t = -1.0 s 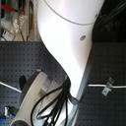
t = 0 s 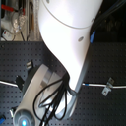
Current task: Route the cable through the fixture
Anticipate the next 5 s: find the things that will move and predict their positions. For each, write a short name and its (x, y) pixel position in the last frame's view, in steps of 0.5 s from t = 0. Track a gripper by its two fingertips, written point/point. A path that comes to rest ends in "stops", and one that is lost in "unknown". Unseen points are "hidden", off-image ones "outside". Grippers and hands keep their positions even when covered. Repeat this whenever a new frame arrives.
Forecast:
robot gripper: (44, 94)/(46, 91) (41, 92)/(43, 89) (39, 91)/(40, 87) (39, 91)/(39, 87) (41, 91)/(40, 88) (42, 93)/(40, 90) (41, 94)/(39, 91) (41, 96)/(38, 94) (43, 99)/(40, 97) (43, 98)/(40, 96) (41, 96)/(38, 94)

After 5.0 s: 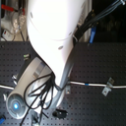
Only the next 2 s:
robot gripper: (41, 96)/(38, 94) (37, 95)/(35, 92) (36, 94)/(35, 90) (33, 91)/(33, 88) (31, 89)/(32, 86)

